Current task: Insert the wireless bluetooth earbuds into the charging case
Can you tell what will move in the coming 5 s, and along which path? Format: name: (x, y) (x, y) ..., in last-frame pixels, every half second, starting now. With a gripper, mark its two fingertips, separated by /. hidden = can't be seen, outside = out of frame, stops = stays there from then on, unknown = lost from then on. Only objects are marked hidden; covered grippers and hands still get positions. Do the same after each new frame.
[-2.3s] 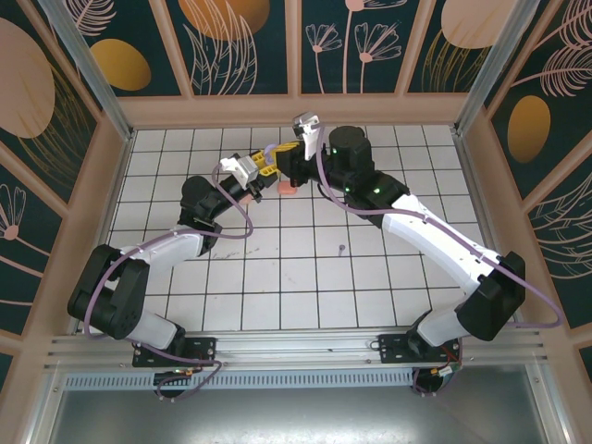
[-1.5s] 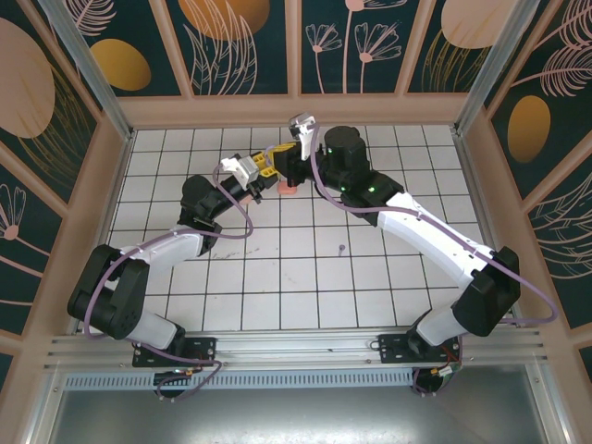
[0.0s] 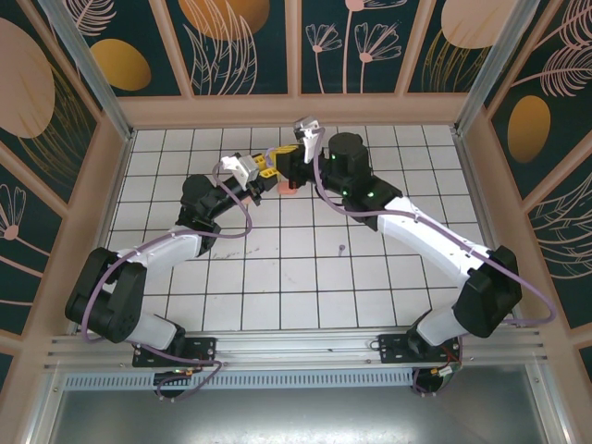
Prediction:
robot's right gripper: (274, 155)/(275, 154) (275, 157)/(276, 156) (271, 164)/(280, 157) (314, 151)/(330, 147) (342, 230)/(356, 234) (344, 243)/(355, 250) (337, 244)/(347, 249) (339, 247)/(348, 251) (342, 248)/(346, 250) (340, 229)/(344, 230) (334, 180)/(338, 181)

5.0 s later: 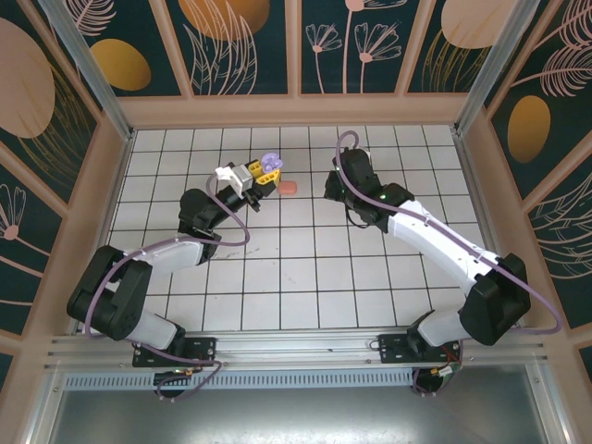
robot's right gripper: (334, 180)/(338, 181) (334, 228)/(338, 228) (331, 253)/(334, 253) (325, 251)/(334, 251) (325, 250)/(334, 250) (327, 251)/(333, 251) (327, 248)/(331, 248) (312, 164)/(316, 164) (304, 116)/(308, 117) (282, 143)/(286, 143) (280, 140)/(284, 140)

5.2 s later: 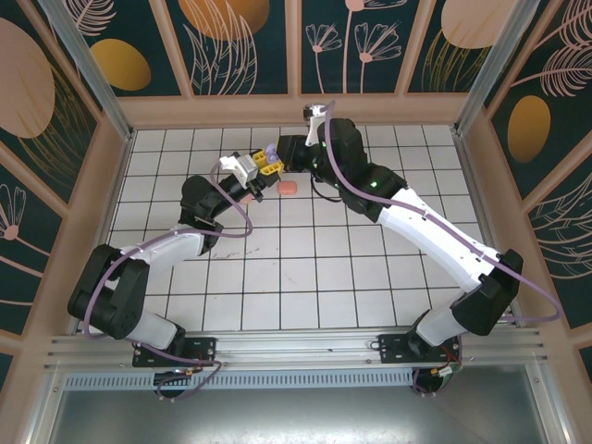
purple round charging case: (273, 153) (273, 153) (273, 153) (272, 153) (273, 153) hidden (277, 154) (282, 167) (288, 179) (290, 198) (288, 210)
robot's left gripper: (278, 154)/(282, 160) (278, 155)/(283, 161) (277, 154)/(282, 160) (277, 154)/(281, 160) (277, 154)/(281, 160) (278, 154)/(282, 160) (280, 157)/(284, 163) (284, 165)/(288, 171) (288, 166)/(291, 170) (292, 202)/(295, 201) (286, 216)/(291, 214)
robot's right gripper: (280, 141)/(283, 141) (280, 146)/(283, 146) (278, 144)/(281, 144) (277, 146)/(280, 146) (274, 151)/(278, 151) (269, 148)/(285, 147) (288, 107)/(295, 108) (272, 141)/(272, 141) (343, 161)/(348, 163) (356, 193)/(363, 196) (357, 190)/(364, 194)

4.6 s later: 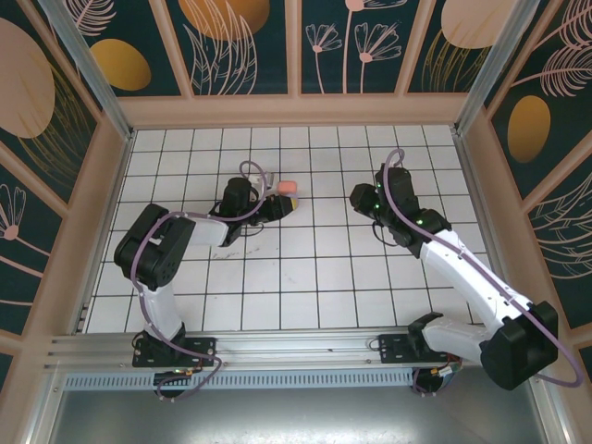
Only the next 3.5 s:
purple round charging case: (290, 203) (288, 211) stops
robot's left gripper: (292, 204)/(295, 204) (284, 217)/(290, 215) (275, 214)/(290, 210) (237, 174)/(268, 172) (185, 176)/(223, 180) (169, 200)/(205, 201) (166, 206)/(199, 206) (162, 199)/(195, 198)
robot's right gripper: (356, 193)/(363, 196) (357, 189)/(365, 193) (355, 181)/(373, 189) (381, 163)/(413, 179) (429, 184)/(459, 203) (411, 197)/(442, 207) (401, 201)/(432, 206) (400, 201)/(431, 206)

